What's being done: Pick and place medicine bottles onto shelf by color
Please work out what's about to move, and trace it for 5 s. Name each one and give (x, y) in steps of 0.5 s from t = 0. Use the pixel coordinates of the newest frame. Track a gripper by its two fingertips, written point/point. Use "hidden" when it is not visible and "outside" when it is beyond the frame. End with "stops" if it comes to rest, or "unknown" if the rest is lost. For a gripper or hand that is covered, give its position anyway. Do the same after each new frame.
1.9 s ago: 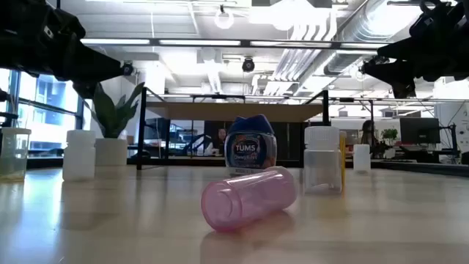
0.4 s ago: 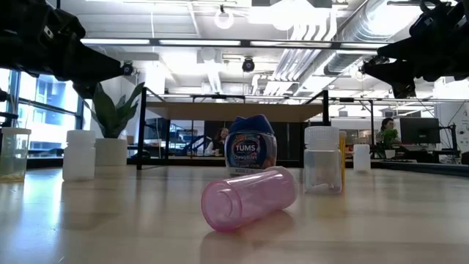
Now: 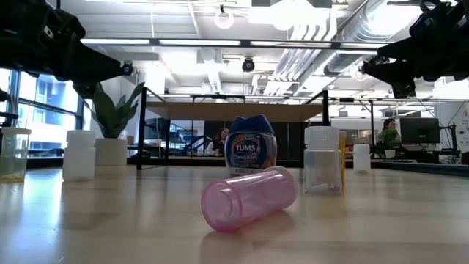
robot's right gripper: (376, 56)/(364, 73) (376, 56)/(364, 73) (375, 60)/(363, 71) (372, 46)/(362, 65) (370, 17)/(363, 42) outside/(361, 24) outside/(333, 17) outside outside/(266, 6) (251, 41)/(260, 59) (244, 87)/(252, 99)

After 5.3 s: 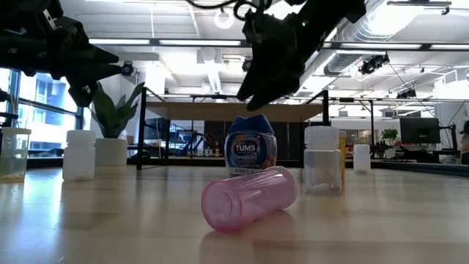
TUMS bottle with blue cap: (251, 147) (250, 146) (249, 141) (243, 112) (235, 77) (250, 77) (272, 87) (284, 92) stops
robot's left gripper: (122, 71)/(120, 63) (122, 71)/(120, 63) (122, 72)/(119, 64) (121, 71)/(118, 63) (121, 71)/(118, 63) (124, 77)/(119, 63) (125, 77)/(122, 64) (125, 78)/(123, 63) (125, 78)/(123, 63) (125, 79)/(123, 62) (124, 48)/(119, 31)
robot's right gripper: (242, 104)/(250, 114) (244, 135)/(254, 140) (246, 135)/(253, 139) (236, 91)/(243, 99) (230, 62)/(235, 69) (253, 71)/(256, 73) (267, 79)/(270, 82) (283, 87)/(285, 90) (283, 90)/(286, 94) (282, 86)/(286, 90) (274, 60)/(280, 66)

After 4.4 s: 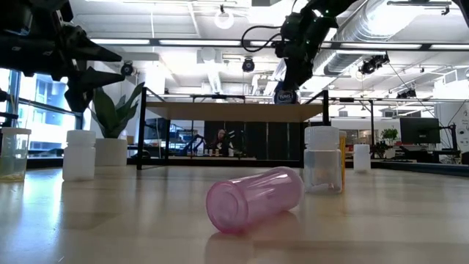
robot's left gripper: (125, 79)/(123, 62) (125, 57)/(121, 40) (120, 46)/(115, 33) (112, 91)/(109, 84) (100, 112)/(95, 100) (92, 124)/(87, 115) (86, 140)/(80, 134) (80, 149)/(76, 146) (85, 147)/(82, 145) (104, 125)/(102, 120) (153, 63)/(154, 58)
robot's right gripper: (283, 89)/(287, 94) (275, 65)/(280, 70) (272, 48)/(278, 54) stops

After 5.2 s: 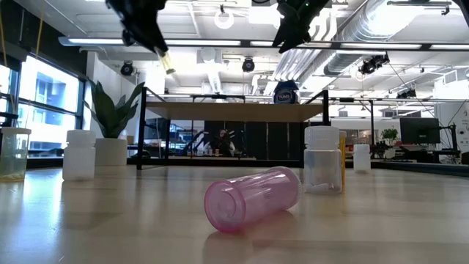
small pale yellow vial: (166, 60) (180, 67) (176, 91) (176, 96) stops
robot's left gripper: (165, 55)/(167, 52) (178, 62)/(183, 61) (175, 90)/(180, 89) (174, 94)/(179, 92) (175, 93)/(180, 92) (177, 93)/(182, 91) (179, 92)/(187, 89) (174, 68)/(182, 63) (175, 50)/(183, 41) (182, 52)/(188, 39) (175, 23)/(176, 1)
robot's right gripper: (272, 47)/(279, 54) (272, 47)/(279, 53) (272, 47)/(279, 54) (274, 49)/(281, 55) (273, 49)/(280, 54) (273, 49)/(280, 54) (273, 49)/(280, 54) (282, 37)/(288, 44) (305, 28)/(309, 42) (324, 16)/(328, 34) (340, 13)/(340, 35)

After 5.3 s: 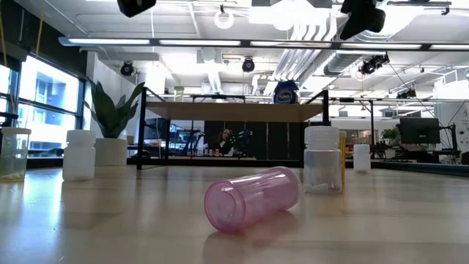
orange pill bottle: (331, 161) (331, 161) (331, 161) (331, 161) (331, 161) (317, 120) (294, 87) (285, 77) (294, 87) (299, 89) (299, 89)
robot's left gripper: outside outside outside outside outside outside (175, 5)/outside (178, 16)/outside (178, 31)/(184, 18) (177, 36)/(183, 24) (177, 35)/(183, 22)
robot's right gripper: (344, 17)/(343, 41) (334, 58)/(330, 75) (340, 107)/(329, 114) (334, 137)/(324, 139) (334, 144)/(327, 145) (323, 106)/(319, 112) (288, 68)/(290, 76) (282, 64)/(286, 70) (292, 77)/(296, 83) (297, 79)/(300, 85) (297, 79)/(299, 85)

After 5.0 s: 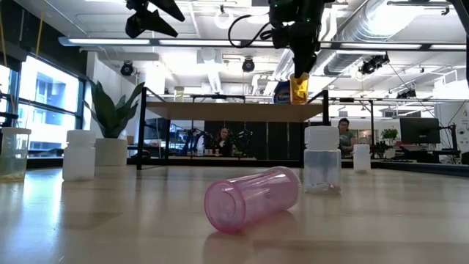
white plastic bottle: (79, 155) (79, 155) (79, 155) (79, 155) (79, 155) (79, 155) (79, 155) (85, 147) (123, 102) (160, 74) (171, 70)
robot's left gripper: (177, 35)/(183, 22) (173, 40)/(180, 26) (145, 53)/(152, 37) (108, 81)/(117, 66) (88, 112)/(97, 99) (87, 137)/(96, 131) (81, 148)/(88, 145) (77, 147)/(81, 145) (125, 95)/(128, 89) (169, 54)/(174, 49) (166, 71)/(170, 69)
robot's right gripper: (297, 79)/(299, 85) (294, 79)/(297, 85) (290, 64)/(295, 72) (284, 42)/(293, 53) (279, 34)/(288, 46) (279, 33)/(287, 46) (279, 33)/(287, 46) (279, 33)/(287, 46) (279, 33)/(287, 46) (280, 38)/(289, 48) (286, 48)/(295, 53)

